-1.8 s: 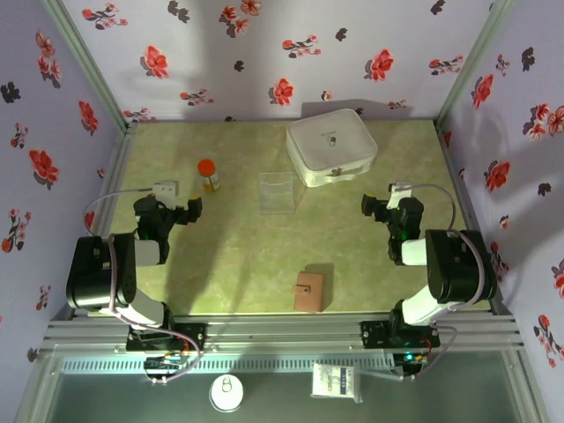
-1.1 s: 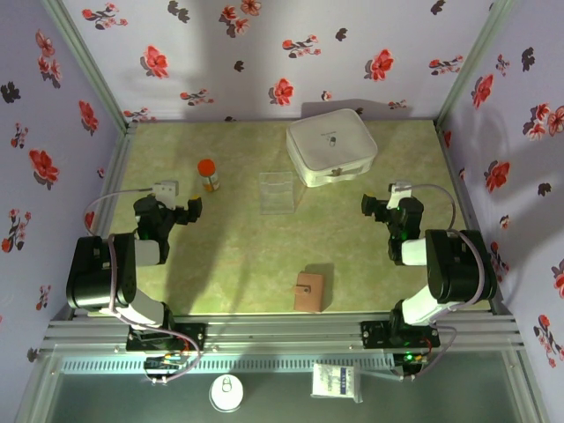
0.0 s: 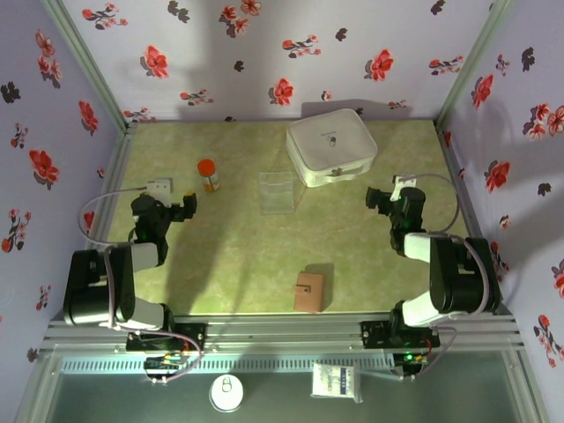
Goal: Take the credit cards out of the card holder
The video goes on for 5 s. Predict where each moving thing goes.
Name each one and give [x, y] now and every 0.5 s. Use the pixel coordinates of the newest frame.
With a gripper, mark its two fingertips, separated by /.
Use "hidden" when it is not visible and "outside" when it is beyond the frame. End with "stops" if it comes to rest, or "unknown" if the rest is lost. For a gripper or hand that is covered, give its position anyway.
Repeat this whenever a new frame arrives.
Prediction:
brown leather card holder: [309, 292] [309, 292] [309, 292] [309, 292] [309, 292] [310, 287] [312, 274] [315, 262] [313, 259] [312, 255] [311, 252]
robot's left gripper: [158, 187]/[188, 187] [148, 178]/[179, 169] [161, 193]/[188, 177] [161, 203]/[190, 192] [159, 206]/[189, 196] [158, 207]/[188, 198] stops
robot's right gripper: [374, 188]/[403, 190] [367, 184]/[395, 186] [345, 207]/[367, 212] [321, 257]/[346, 258] [302, 291]/[333, 290] [290, 297]/[320, 296] [289, 289]/[313, 287] [299, 264]/[322, 265] [291, 281]/[321, 279] [267, 279]/[297, 277] [260, 258]/[290, 256]

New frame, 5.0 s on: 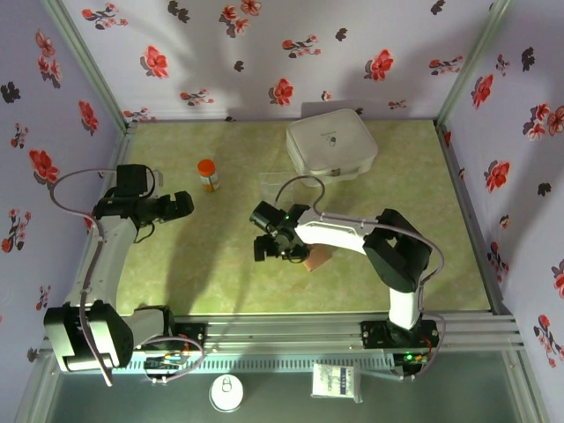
brown leather card holder: [311, 252] [313, 251] [314, 249] [313, 249] [305, 247] [290, 246] [282, 246] stops
robot's left gripper: [155, 208]/[186, 199] [155, 210]/[186, 200] [156, 211]/[186, 201] [156, 211]/[186, 202] [156, 212]/[186, 202] [160, 210]/[189, 201] [161, 209]/[190, 199] [197, 214]/[220, 204] [236, 226]/[246, 220] [250, 227]/[250, 227] [256, 229]/[256, 229]
robot's right gripper: [261, 257]/[290, 256] [277, 240]/[306, 238] [297, 250]/[326, 247] [298, 253]/[324, 251] [296, 250]/[318, 248] [273, 249]/[293, 247] [265, 248]/[288, 248] [270, 243]/[293, 241] [276, 243]/[289, 241] [275, 245]/[285, 243] [277, 244]/[284, 243]

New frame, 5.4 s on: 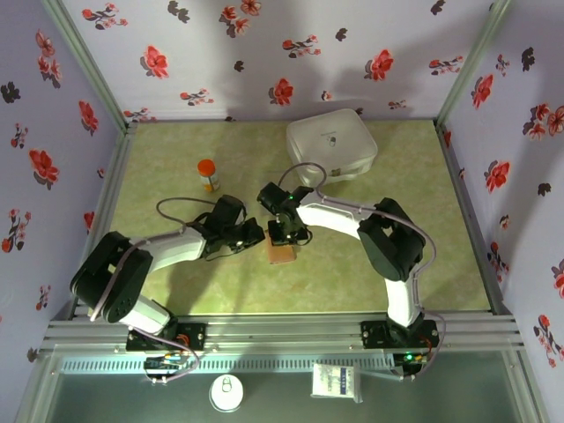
brown leather card holder: [281, 246] [282, 245] [283, 245] [283, 245] [282, 245] [282, 245] [281, 243] [277, 237] [269, 235] [270, 241] [276, 245]
robot's left gripper: [266, 232]/[266, 232] [276, 235]/[276, 234] [276, 234]/[276, 234] [275, 234]/[275, 234] [277, 234]/[277, 234] [276, 233]/[276, 233] [260, 226]/[260, 226] [250, 228]/[250, 228] [247, 226]/[247, 226] [251, 231]/[251, 231] [259, 239]/[259, 239]
robot's right gripper: [280, 243]/[282, 243] [282, 238]/[284, 238] [296, 237]/[301, 236] [292, 240]/[297, 240] [292, 244]/[295, 243] [293, 244]/[295, 243] [291, 240]/[293, 240] [286, 234]/[287, 234] [271, 229]/[272, 229] [276, 236]/[278, 236] [302, 239]/[303, 239]

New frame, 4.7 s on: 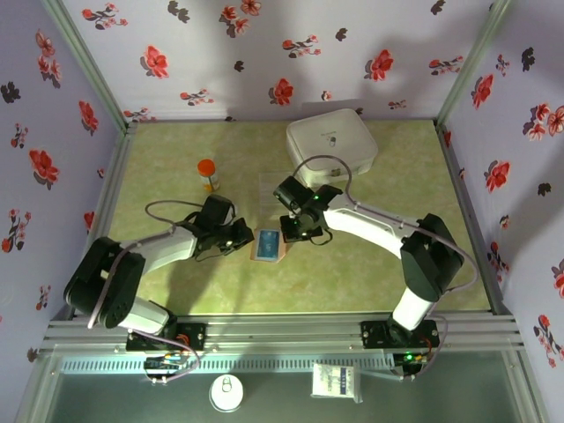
robot's left gripper: [255, 233]/[255, 233] [259, 238]/[259, 238] [250, 239]/[250, 239] [249, 240]/[249, 240] [249, 240]/[249, 240] [249, 240]/[249, 240] [249, 240]/[249, 240] [245, 239]/[245, 239] [244, 242]/[244, 242] [243, 244]/[243, 244] [247, 240]/[247, 240]
robot's right gripper: [289, 237]/[290, 236] [304, 242]/[305, 242] [296, 249]/[298, 248] [297, 248]/[298, 248] [299, 247]/[301, 247] [302, 247]/[308, 247] [311, 251]/[321, 250] [310, 246]/[321, 245] [302, 234]/[313, 232] [279, 234]/[290, 233] [278, 240]/[288, 239]

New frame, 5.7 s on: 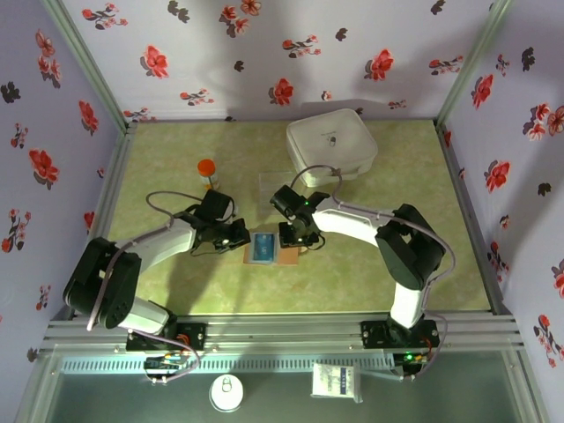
robot's left gripper: [251, 236]/[251, 236] [253, 234]/[253, 234] [256, 235]/[256, 235] [258, 241]/[259, 241] [259, 246]/[259, 246] [259, 245]/[259, 245] [257, 244]/[257, 244] [256, 245]/[256, 244] [262, 245]/[262, 245] [262, 245]/[262, 245] [256, 243]/[257, 243]
robot's right gripper: [284, 244]/[295, 243] [283, 239]/[293, 238] [270, 234]/[279, 233] [261, 242]/[268, 243] [262, 246]/[267, 246] [263, 248]/[270, 249] [268, 247]/[275, 248] [271, 247]/[277, 247] [270, 243]/[277, 245] [270, 246]/[276, 248] [268, 246]/[273, 247]

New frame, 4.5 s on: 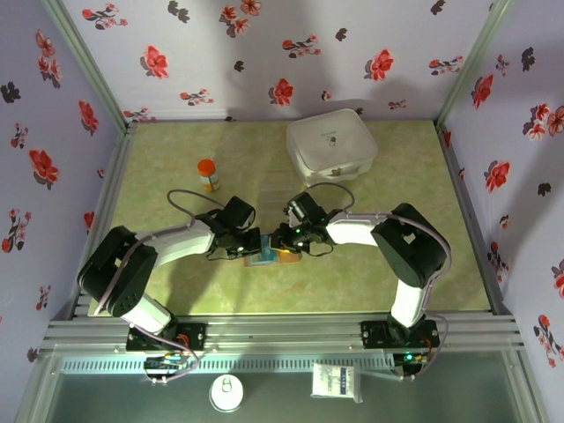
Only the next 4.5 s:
blue credit card: [269, 248] [266, 247] [268, 246] [276, 246] [287, 236] [292, 215] [286, 200] [283, 193] [282, 202] [278, 196]
robot's left gripper: [262, 245]/[262, 245] [256, 243]/[257, 243] [256, 243]/[257, 243] [256, 243]/[257, 243] [256, 236]/[256, 236] [239, 225]/[239, 225] [228, 230]/[228, 229] stops
robot's right gripper: [270, 246]/[276, 248] [268, 246]/[273, 247] [267, 246]/[269, 247] [277, 245]/[278, 245] [290, 237]/[291, 237] [293, 211]/[293, 211] [285, 198]/[286, 197] [280, 188]/[280, 187] [280, 201]/[280, 201] [277, 193]/[277, 193]

